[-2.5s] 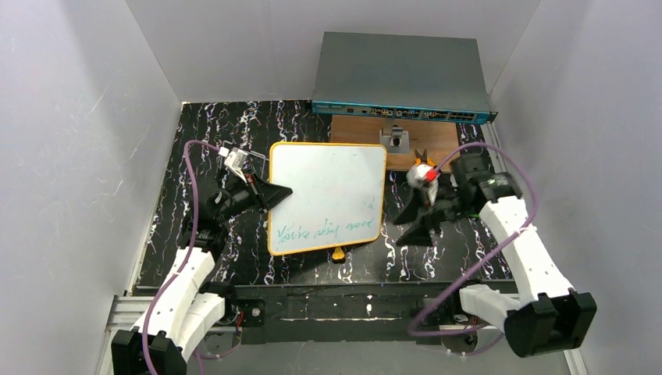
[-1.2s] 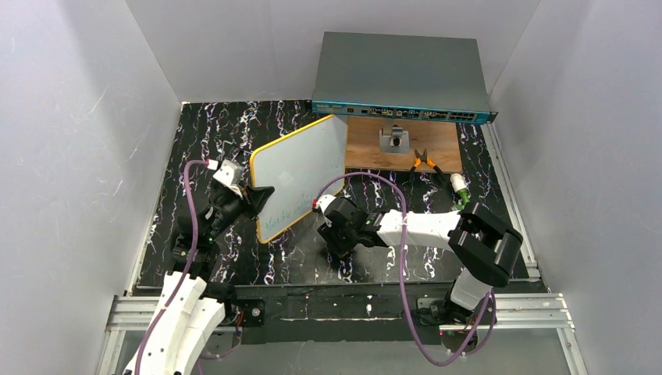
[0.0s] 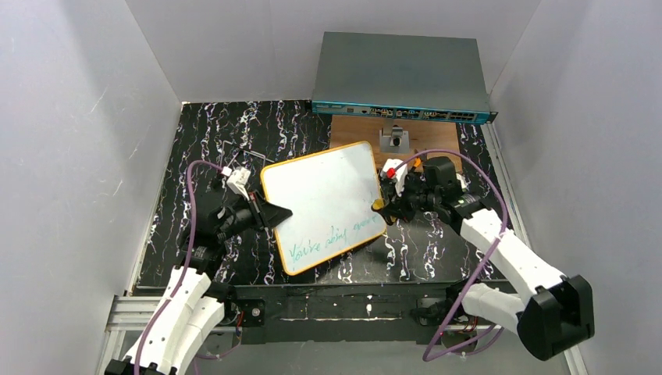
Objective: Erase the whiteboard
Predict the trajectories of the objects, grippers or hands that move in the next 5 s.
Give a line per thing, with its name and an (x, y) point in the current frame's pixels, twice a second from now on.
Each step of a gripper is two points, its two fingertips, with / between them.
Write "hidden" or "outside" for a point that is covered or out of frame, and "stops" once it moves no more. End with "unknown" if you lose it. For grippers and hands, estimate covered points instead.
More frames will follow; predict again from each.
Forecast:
yellow-framed whiteboard: (324, 208) (329, 211) (334, 214) (336, 215) (334, 213) (334, 212) (333, 208) stops
small yellow and black eraser: (381, 208) (384, 210) (387, 211) (390, 212) (391, 214) (389, 213) (388, 207) (391, 199) (390, 193) stops
robot's right gripper: (382, 210)/(382, 209) (377, 209)/(377, 208) (381, 215)/(381, 215) (386, 215)/(386, 215) (391, 213)/(391, 213) (391, 205)/(391, 205) (381, 208)/(381, 208) (388, 200)/(389, 200) (386, 193)/(386, 193) (388, 191)/(388, 191) (384, 188)/(384, 188)

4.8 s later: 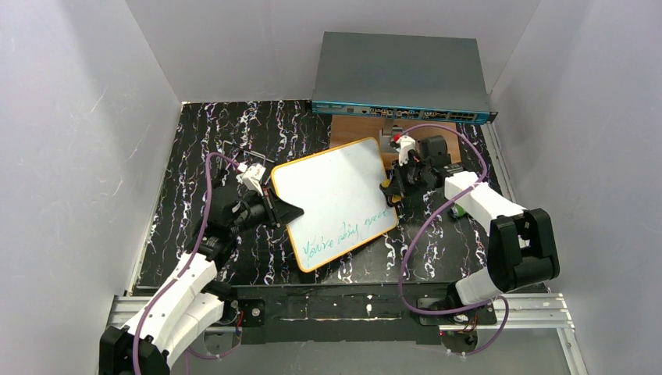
small yellow and black eraser: (391, 192) (392, 187) (393, 191) (390, 191) (386, 167) (388, 178) (385, 152) (388, 177) (384, 163) (380, 154) (381, 160)
robot's right gripper: (388, 191)/(388, 191) (385, 178)/(386, 177) (392, 193)/(392, 193) (388, 182)/(388, 181) (388, 167)/(388, 167) (392, 178)/(393, 178) (386, 150)/(386, 150) (392, 185)/(392, 185) (385, 151)/(385, 150) (385, 165)/(385, 164) (386, 182)/(386, 182)

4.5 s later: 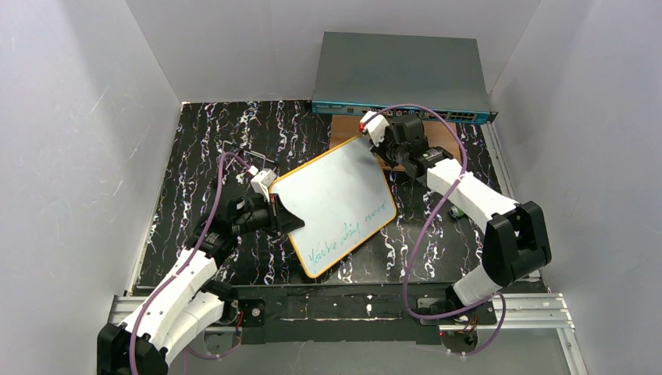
yellow-framed whiteboard: (334, 205) (334, 205) (334, 205) (334, 205) (341, 206) (349, 205) (352, 200) (351, 198) (351, 199) (349, 197) (346, 198)
small yellow and black eraser: (380, 153) (381, 160) (382, 167) (385, 188) (361, 230) hidden hidden hidden hidden hidden hidden
robot's left gripper: (305, 223)/(305, 223) (305, 223)/(305, 223) (305, 223)/(305, 223) (305, 223)/(305, 223) (305, 223)/(305, 223) (313, 222)/(313, 222) (319, 218)/(319, 218) (319, 215)/(319, 215) stops
robot's right gripper: (383, 151)/(383, 151) (386, 181)/(386, 180) (384, 169)/(384, 169) (387, 166)/(387, 166) (387, 191)/(387, 190) (340, 247)/(340, 247) (329, 246)/(329, 246) (329, 254)/(329, 253) (328, 251)/(328, 251) (329, 251)/(328, 250) (333, 258)/(333, 257)

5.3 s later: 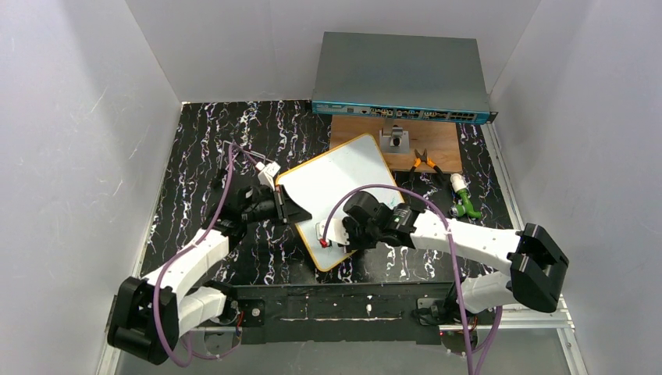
yellow-framed whiteboard: (342, 202) (336, 206) (333, 202) (331, 197) (330, 195) (327, 193) (328, 193) (329, 194) stops
small yellow and black eraser: hidden (346, 257) hidden hidden hidden (340, 235) hidden (340, 230) (339, 228) (351, 225) (358, 222)
robot's right gripper: (353, 242)/(353, 241) (351, 248)/(351, 248) (339, 265)/(338, 265) (345, 240)/(345, 240) (333, 248)/(334, 247) (339, 236)/(340, 235) (339, 232)/(339, 232) (334, 238)/(334, 237) (343, 219)/(343, 218) (350, 222)/(350, 222) (342, 240)/(342, 240)

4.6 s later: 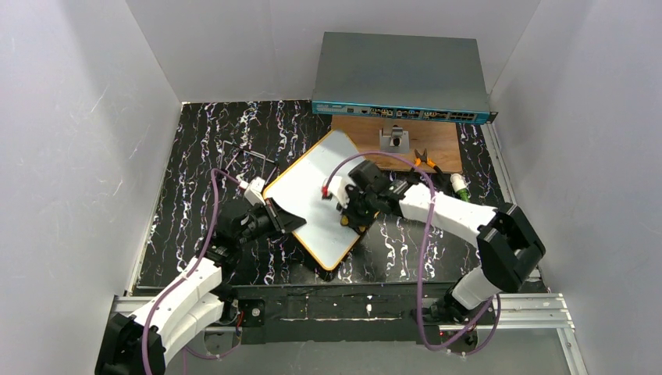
small yellow and black eraser: (353, 224) (360, 222) (359, 227) (351, 240) (352, 238) (361, 225) (361, 222) (361, 221) (361, 221) (361, 226) (373, 221)
robot's right gripper: (350, 225)/(350, 225) (344, 239)/(344, 239) (357, 228)/(357, 227) (354, 234)/(354, 234) (360, 226)/(360, 226) (361, 223)/(361, 223) (357, 223)/(357, 223) (364, 215)/(364, 214) (351, 232)/(351, 232) (370, 219)/(371, 219) (363, 232)/(363, 231)

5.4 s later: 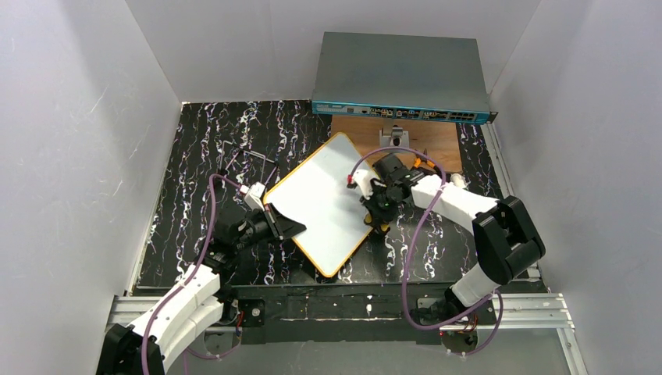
yellow-framed whiteboard: (331, 204) (350, 216) (353, 219) (354, 213) (354, 213) (352, 217) stops
small yellow and black eraser: (375, 223) (380, 219) (378, 248) hidden hidden hidden (390, 241) (394, 240) (384, 246) (406, 228) (382, 242)
robot's left gripper: (307, 228)/(307, 228) (312, 236)/(312, 236) (319, 232)/(319, 232) (320, 227)/(320, 227) (321, 220)/(321, 220) (321, 224)/(321, 224) (320, 230)/(320, 230) stops
robot's right gripper: (375, 223)/(375, 222) (378, 217)/(378, 216) (386, 258)/(386, 257) (377, 250)/(377, 250) (399, 231)/(399, 231) (407, 228)/(407, 228) (376, 249)/(376, 248) (404, 230)/(404, 230) (386, 241)/(386, 241) (407, 226)/(407, 225) (377, 243)/(377, 242)

